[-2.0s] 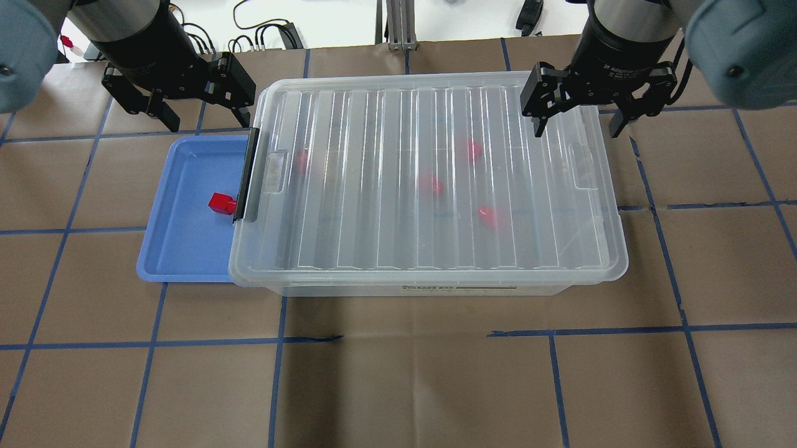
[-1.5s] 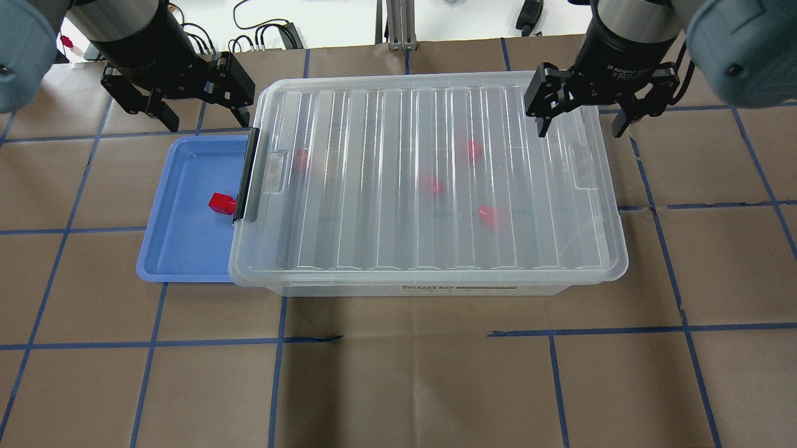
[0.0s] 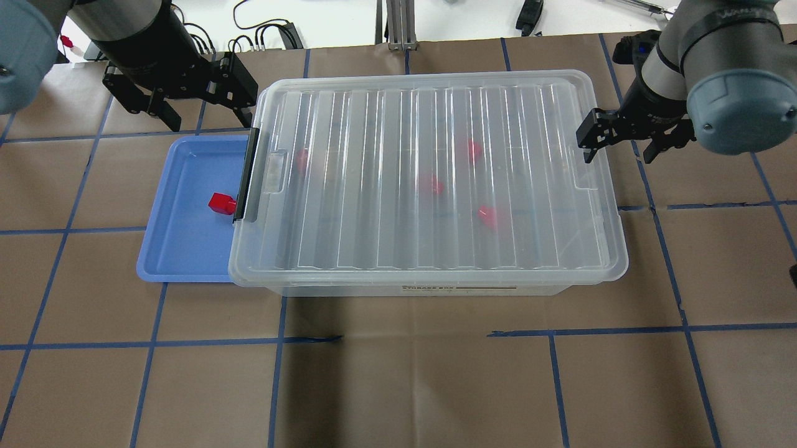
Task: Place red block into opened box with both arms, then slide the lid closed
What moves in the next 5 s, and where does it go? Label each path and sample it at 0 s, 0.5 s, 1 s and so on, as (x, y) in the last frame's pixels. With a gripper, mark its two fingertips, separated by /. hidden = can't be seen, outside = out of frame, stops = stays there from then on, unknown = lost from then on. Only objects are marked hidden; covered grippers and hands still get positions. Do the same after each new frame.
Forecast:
clear plastic lid: (428, 174) (428, 174) (432, 174) (461, 174) (494, 173) (528, 174) (556, 174) (577, 174) stops
robot's left gripper: (182, 126)/(247, 122) (183, 127)/(247, 124) (182, 122)/(243, 130) (185, 115)/(233, 143) (196, 108)/(215, 155) (203, 122)/(197, 173) (170, 133)/(157, 181) (177, 142)/(164, 186) (203, 159)/(190, 198) (220, 174)/(206, 210) (229, 188)/(217, 218)
robot's right gripper: (589, 158)/(644, 158) (590, 173)/(645, 173) (601, 178)/(656, 175) (628, 176)/(682, 171) (663, 175)/(717, 170) (697, 177)/(753, 172) (737, 178)/(796, 176) (755, 179)/outside (768, 151)/outside (707, 110)/(777, 106) (593, 99)/(663, 94)

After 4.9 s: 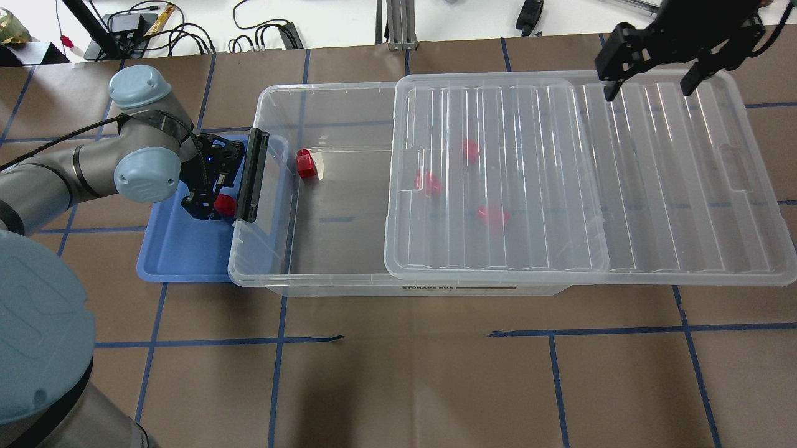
red block: (223, 204) (225, 197) (221, 188) (201, 178) (228, 170) (281, 165) (304, 180) (325, 197) (335, 207) stops
robot's left gripper: (228, 186)/(216, 218) (229, 195)/(222, 213) (220, 183)/(215, 197) (201, 174)/(196, 190) (224, 167)/(220, 185) (275, 161)/(272, 178) (308, 174)/(307, 191) (327, 195)/(325, 210) (333, 203)/(332, 217) (332, 191)/(330, 221) (323, 170)/(319, 209)
robot's right gripper: (612, 96)/(683, 92) (543, 116)/(612, 111) (541, 127)/(609, 122) (550, 127)/(617, 122) (550, 127)/(617, 122) (550, 127)/(617, 122) (551, 127)/(618, 122) (552, 128)/(619, 123) (553, 129)/(620, 124) (552, 129)/(620, 124) (578, 121)/(645, 117)

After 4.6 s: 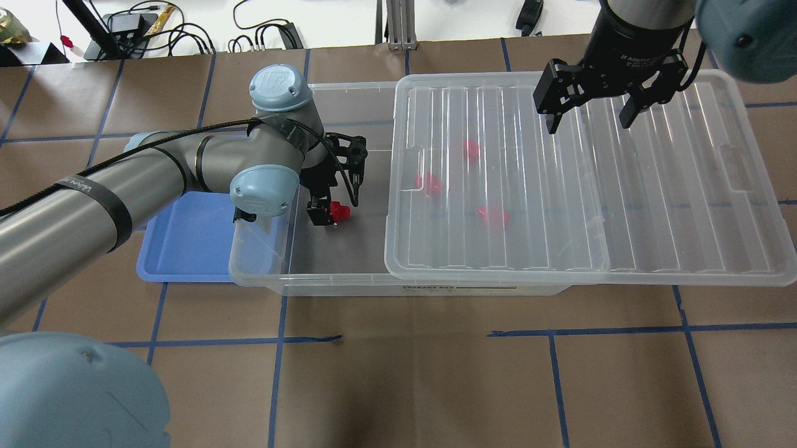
clear plastic lid: (577, 174) (577, 174) (577, 174) (577, 174) (577, 174) (577, 174) (577, 174) (570, 175) (556, 175) (539, 175) (523, 174)
robot's left gripper: (332, 187)/(329, 220) (320, 167)/(316, 206) (298, 138)/(295, 182) (268, 126)/(285, 170) (226, 123)/(278, 149) (216, 124)/(281, 125) (210, 120)/(277, 117) (199, 117)/(265, 115) stops
robot's right gripper: (553, 129)/(620, 124) (589, 119)/(656, 114) (691, 109)/(758, 103) (786, 123)/outside outside (792, 167)/outside (781, 174)/outside (765, 184)/outside (752, 185)/outside (733, 182)/(788, 179) (715, 184)/(770, 183)

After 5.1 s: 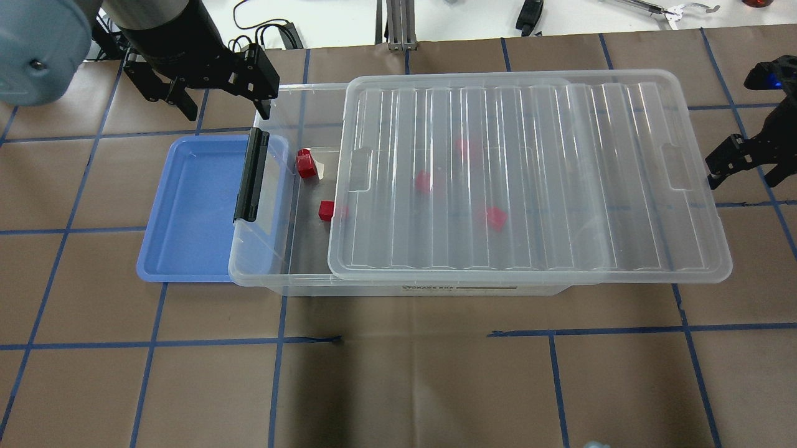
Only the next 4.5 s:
clear plastic lid: (521, 174) (502, 173) (485, 174) (466, 174) (447, 174) (435, 173) stops
robot's right gripper: (712, 184)/(767, 182) (692, 181)/(747, 179) (673, 183)/(726, 183) (649, 185)/(700, 186) (630, 184)/(681, 185) (616, 181)/(666, 183) (628, 169)/(681, 167) (618, 149)/(680, 145) (570, 141)/(640, 141) (562, 146)/(634, 146)

